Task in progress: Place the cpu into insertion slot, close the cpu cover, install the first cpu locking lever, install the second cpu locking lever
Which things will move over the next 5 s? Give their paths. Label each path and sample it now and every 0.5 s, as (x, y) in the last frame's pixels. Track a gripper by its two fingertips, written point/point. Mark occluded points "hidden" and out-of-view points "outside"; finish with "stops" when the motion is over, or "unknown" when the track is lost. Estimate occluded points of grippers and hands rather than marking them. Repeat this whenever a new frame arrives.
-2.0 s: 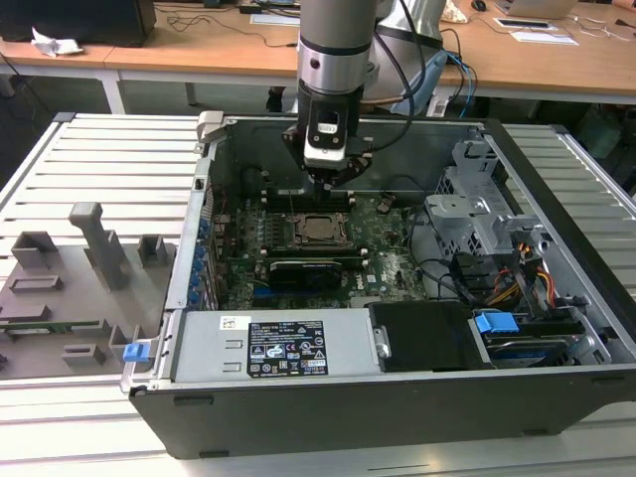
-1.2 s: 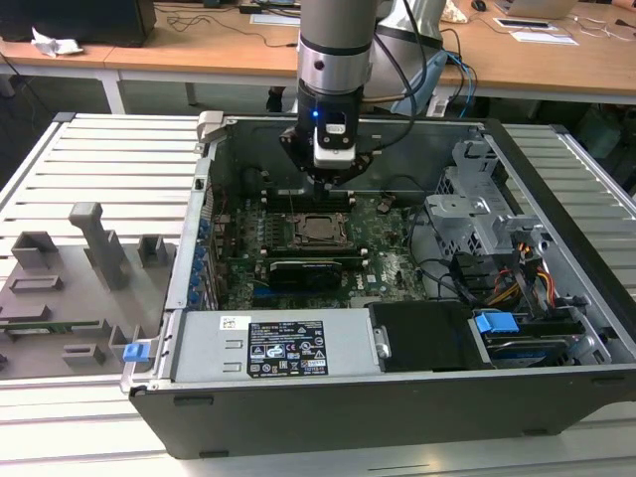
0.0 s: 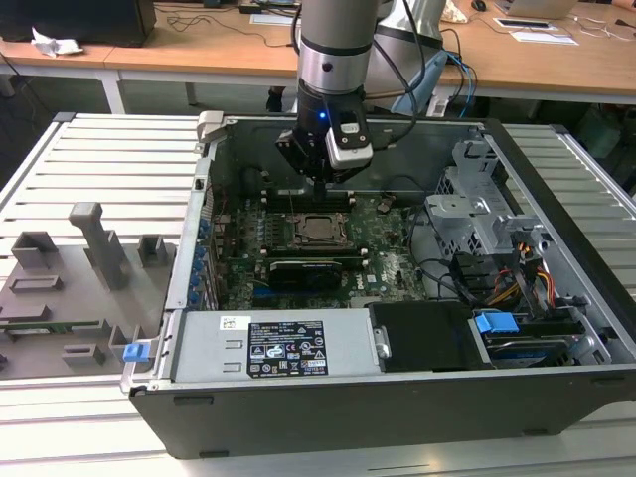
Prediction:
gripper: (321, 200)/(320, 200) (320, 200)/(320, 200) (320, 201)/(320, 201) (320, 203)/(320, 203) (320, 203)/(319, 203) (319, 203)/(319, 203) (319, 203)/(318, 203) (318, 204)/(318, 204) (307, 204)/(307, 204) (304, 204)/(304, 204) (300, 204)/(300, 204)

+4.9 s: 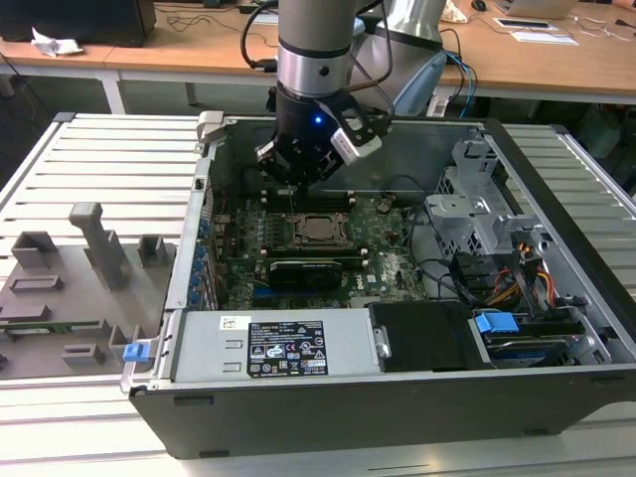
gripper: (301, 204)/(301, 204) (294, 204)/(293, 204) (291, 204)/(290, 204) (290, 204)/(289, 204) (286, 203)/(285, 203) (285, 202)/(285, 202) (285, 201)/(285, 201) (285, 201)/(285, 201) (285, 200)/(284, 200) (283, 198)/(282, 198) (282, 195)/(282, 195)

